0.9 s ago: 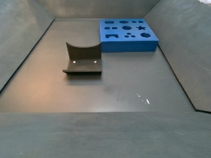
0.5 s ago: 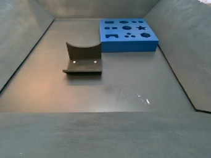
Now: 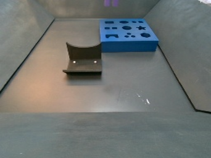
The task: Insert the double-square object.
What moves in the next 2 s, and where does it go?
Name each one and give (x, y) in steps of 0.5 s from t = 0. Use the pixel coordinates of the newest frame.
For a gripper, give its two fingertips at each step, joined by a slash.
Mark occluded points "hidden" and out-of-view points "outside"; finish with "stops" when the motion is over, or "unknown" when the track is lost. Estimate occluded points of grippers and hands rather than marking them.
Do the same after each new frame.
purple double-square peg: (111, 1) (111, 8) (111, 13) (111, 18) (110, 22)
robot gripper: outside (104, 3)/(119, 3) (104, 9)/(119, 9) (103, 16)/(118, 16) (103, 22)/(118, 22)

